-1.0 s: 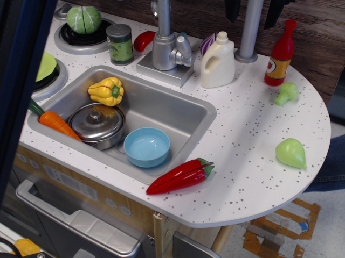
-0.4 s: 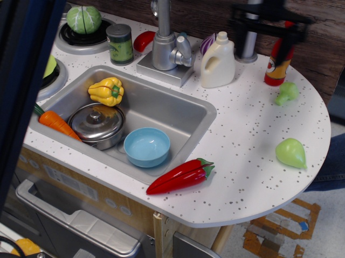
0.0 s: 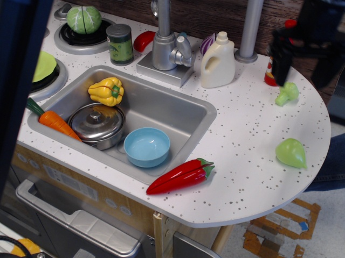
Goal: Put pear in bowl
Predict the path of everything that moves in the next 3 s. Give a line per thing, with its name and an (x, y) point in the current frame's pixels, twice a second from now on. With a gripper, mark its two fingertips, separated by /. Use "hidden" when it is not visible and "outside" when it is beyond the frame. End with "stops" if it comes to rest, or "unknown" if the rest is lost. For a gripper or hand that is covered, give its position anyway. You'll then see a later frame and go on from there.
light green pear: (291, 153) (291, 153) (291, 153) (287, 151) (281, 147) (218, 120) (160, 106)
black robot gripper: (280, 85)/(319, 88) (298, 130)/(333, 126) (291, 161)/(323, 152) (277, 165)/(308, 155) (267, 161)/(298, 152) (203, 133)/(234, 127) (145, 119)/(175, 116)

